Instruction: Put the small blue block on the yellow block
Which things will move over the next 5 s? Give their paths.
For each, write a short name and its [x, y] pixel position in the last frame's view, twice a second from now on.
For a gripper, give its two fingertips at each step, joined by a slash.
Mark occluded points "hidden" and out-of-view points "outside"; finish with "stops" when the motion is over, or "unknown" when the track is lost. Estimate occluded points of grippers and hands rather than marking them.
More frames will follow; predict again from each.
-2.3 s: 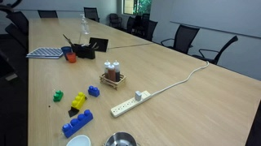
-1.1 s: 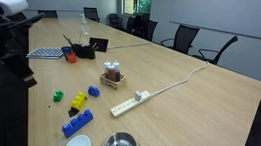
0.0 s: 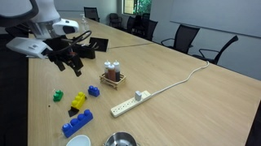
gripper: [79, 75]/[64, 70] [79, 76]/[64, 71] [85, 81]/[71, 77] [95, 84]/[82, 81] [95, 85]/[82, 81] [97, 85]/[84, 83] [101, 87]/[88, 85] [101, 88]/[88, 85] [101, 89]/[88, 86] [100, 91]/[88, 88] [99, 91]/[90, 89]

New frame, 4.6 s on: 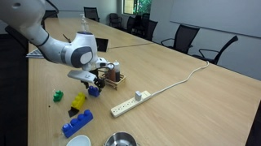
small blue block: [94, 91] [94, 91] [94, 86] [92, 80] [86, 80] [83, 82] [83, 82] [88, 87] [77, 91] [77, 92] [73, 93]
gripper: [100, 91]/[88, 88] [99, 91]/[90, 89] [99, 87]/[91, 84] [97, 80]/[90, 77] [90, 82]/[84, 76] [85, 83]/[81, 76] [85, 83]/[81, 77] [90, 88]/[88, 81] [78, 92]/[78, 86] [78, 93]/[78, 86] [72, 94]/[75, 87]

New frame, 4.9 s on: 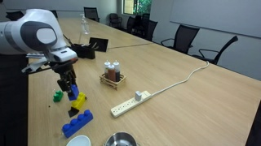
small blue block: [73, 92] [73, 93] [75, 93] [74, 94] [74, 95] [75, 96] [74, 97] [74, 97] [77, 98] stops
gripper: [73, 94]/[75, 87] [72, 95]/[76, 88] [73, 95]/[77, 87] [71, 99]/[75, 91] [72, 97]/[76, 89] [73, 99]/[77, 90] [73, 99]/[78, 91] [70, 100]/[76, 91] [76, 101]/[81, 92] [74, 102]/[79, 93] [74, 102]/[79, 93]

